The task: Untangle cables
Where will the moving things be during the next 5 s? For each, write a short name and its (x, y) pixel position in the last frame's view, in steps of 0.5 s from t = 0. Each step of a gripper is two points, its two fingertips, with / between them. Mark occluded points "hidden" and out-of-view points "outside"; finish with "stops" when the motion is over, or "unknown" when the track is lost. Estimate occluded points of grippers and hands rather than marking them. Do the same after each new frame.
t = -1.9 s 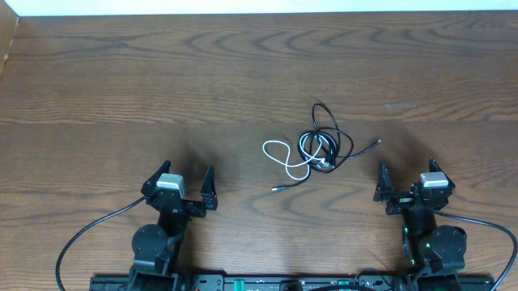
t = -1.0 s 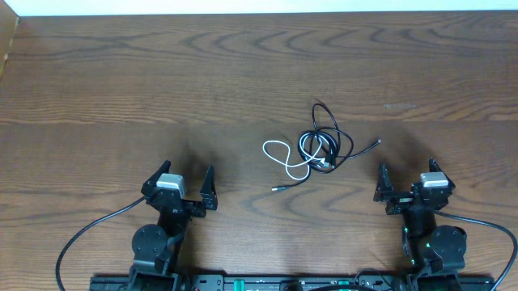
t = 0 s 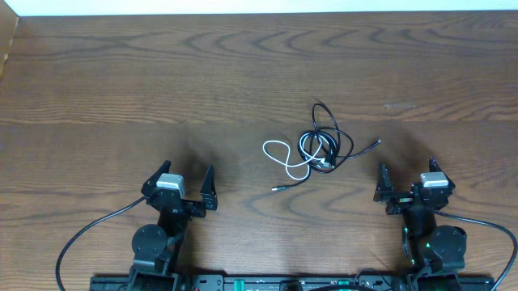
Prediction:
robot's left gripper: (170, 164)/(211, 170) (170, 164)/(211, 170) (170, 164)/(211, 170) (176, 174)/(214, 177) (177, 174)/(215, 171) (186, 167)/(225, 162) (201, 133)/(237, 126) (243, 138)/(278, 136) (270, 142)/(303, 137) (288, 145)/(289, 144) (257, 128)/(258, 128)
robot's right gripper: (382, 164)/(427, 161) (382, 164)/(427, 161) (381, 164)/(427, 161) (378, 169)/(422, 167) (375, 170)/(418, 168) (367, 173)/(408, 171) (360, 172)/(399, 168) (360, 172)/(399, 168) (360, 172)/(399, 168) (360, 172)/(399, 168) (351, 151)/(386, 149)

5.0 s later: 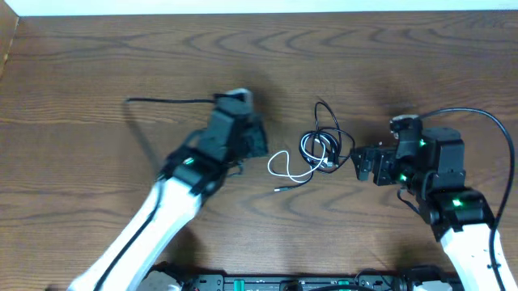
black cable 1: (318, 155) (318, 155) (316, 156) (305, 157) (299, 155) (296, 154) (295, 154) (295, 154) (295, 154) (296, 155) (298, 156)
black cable 2: (335, 140) (334, 140) (330, 141) (317, 131) (317, 129) (328, 135) (336, 134) (341, 131) (347, 129) (350, 136) (353, 143)
robot's left gripper: (257, 128)/(258, 128) (234, 143)/(236, 143) (247, 162)/(249, 162) (271, 159)/(284, 158) (279, 161)/(294, 159) (285, 169)/(300, 167) (289, 168)/(304, 166) (294, 164)/(307, 158) (293, 165)/(307, 158) (291, 163)/(305, 157) (300, 166)/(301, 165)
robot's right gripper: (351, 151)/(386, 149) (311, 138)/(338, 133) (309, 138)/(309, 138) (312, 114)/(312, 114) (325, 100)/(325, 100) (379, 133)/(391, 137) (376, 141)/(403, 148) (365, 147)/(394, 153) (364, 148)/(392, 154) stops

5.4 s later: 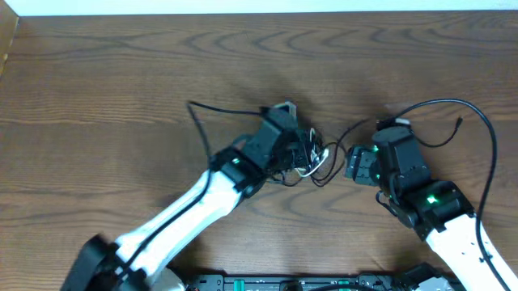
white cable: (302, 155) (297, 167) (285, 167) (272, 166) (248, 152) (237, 142) (241, 143) (292, 146) (320, 155) (302, 163) (303, 165)
black cable 1: (299, 157) (297, 162) (295, 168) (292, 175) (272, 169) (259, 163) (263, 163) (328, 157) (382, 157) (377, 163) (375, 171)
black cable 2: (355, 149) (350, 154) (327, 168) (304, 182) (288, 194) (283, 199) (284, 198) (300, 188) (305, 182) (300, 190) (303, 193)
robot's left gripper: (310, 147)/(311, 146) (314, 152)/(315, 151) (311, 149)/(312, 149) (234, 134)/(235, 133) (199, 115)/(201, 114) (223, 136)/(224, 135) (221, 147)/(222, 146) (199, 155)/(200, 155) (156, 155)/(157, 153) (180, 151)/(199, 136) (239, 150)/(265, 145)
robot's right gripper: (350, 153)/(382, 158) (322, 156)/(352, 160) (318, 157)/(343, 160) (354, 166)/(378, 171) (337, 159)/(361, 165) (288, 175)/(314, 166) (285, 168)/(293, 164) (359, 152)/(359, 152) (467, 154)/(467, 154) (435, 140)/(435, 140) (425, 156)/(425, 157)

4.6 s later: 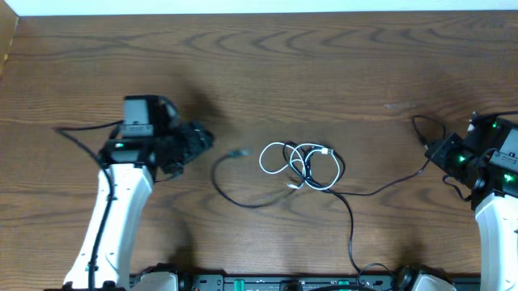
white cable: (301, 164) (303, 165) (306, 164) (300, 158) (278, 149) (277, 145) (297, 148) (300, 149) (303, 151) (309, 153) (296, 154)
black cable 1: (376, 164) (375, 173) (373, 179) (360, 176) (350, 175) (345, 178) (343, 184) (340, 185) (337, 187) (346, 184) (365, 173)
black cable 2: (301, 192) (303, 193) (304, 194) (298, 188) (273, 160) (270, 147) (294, 157) (296, 158) (298, 158) (298, 156) (285, 150)
robot's left gripper: (191, 152)/(213, 137) (251, 149)/(276, 146) (288, 163)/(312, 165) (296, 167)/(297, 167) (213, 123)/(215, 122) (237, 129)/(238, 129) (295, 129)/(296, 129) (290, 132)/(291, 132) (292, 134)/(293, 134) (287, 141)/(289, 141) (246, 141)/(248, 141)
robot's right gripper: (430, 144)/(430, 144) (423, 159)/(424, 159) (414, 163)/(414, 163) (422, 169)/(422, 169) (462, 183)/(462, 183) (430, 150)/(448, 169) (372, 155)/(393, 160) (329, 170)/(348, 162) (322, 174)/(328, 171) (335, 163)/(335, 163) (398, 170)/(398, 170)

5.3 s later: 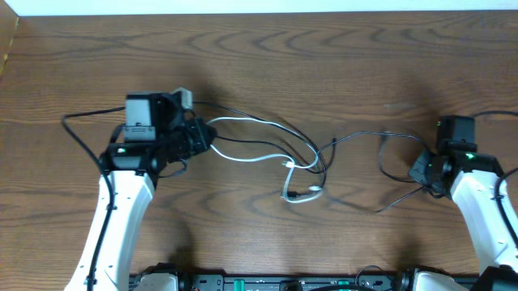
white cable: (269, 153) (242, 157) (241, 165) (250, 172) (260, 176) (260, 176) (256, 175) (244, 171) (233, 166) (225, 163) (230, 166)
black cable 1: (368, 166) (343, 156) (340, 158) (342, 162) (342, 163) (342, 163) (342, 162) (342, 156) (343, 151) (342, 145) (334, 141)
black cable 2: (269, 147) (262, 145) (269, 153) (275, 159) (275, 158) (272, 158) (266, 159) (258, 156) (250, 153) (244, 151) (242, 154)
robot's left gripper: (212, 132)/(214, 132) (206, 131)/(207, 130) (219, 155)/(220, 155) (217, 146)/(241, 143) (237, 152)/(264, 153) (283, 168)/(307, 173) (296, 186)/(311, 190) (296, 196)/(297, 196) (223, 152)/(224, 152) (222, 150)/(223, 149) (251, 165)/(252, 165)
robot's right gripper: (428, 177)/(428, 177) (402, 149)/(402, 149) (402, 144)/(402, 144) (404, 151)/(404, 151) (404, 154)/(404, 154) (403, 156)/(403, 156) (403, 157)/(403, 157) (408, 162)/(408, 162) (459, 191)/(459, 191) (457, 170)/(457, 170) (432, 154)/(432, 154)

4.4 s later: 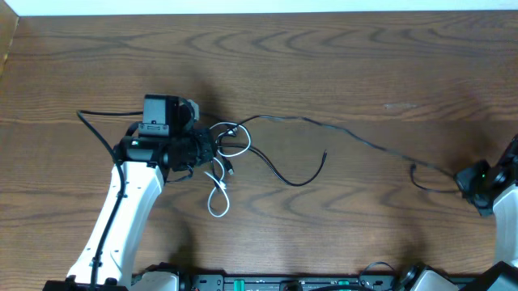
white cable: (223, 162) (229, 166) (235, 169) (240, 171) (240, 171) (240, 171) (240, 172) (242, 172) stops
black cable 1: (343, 146) (336, 142) (328, 138) (322, 134) (322, 134) (322, 134) (328, 136) (363, 144) (399, 153) (407, 170) (405, 178)
robot's left gripper: (215, 148)/(216, 148) (248, 162)/(249, 162) (259, 178)/(260, 178) (251, 177)/(253, 177) stops
robot's right gripper: (467, 184)/(467, 184) (431, 151)/(431, 151) (407, 147)/(424, 158) (371, 154)/(394, 156) (367, 136)/(389, 135) (365, 139)/(382, 138) (375, 143)/(375, 143) (411, 129)/(411, 129) outside outside (462, 157)/(486, 179)

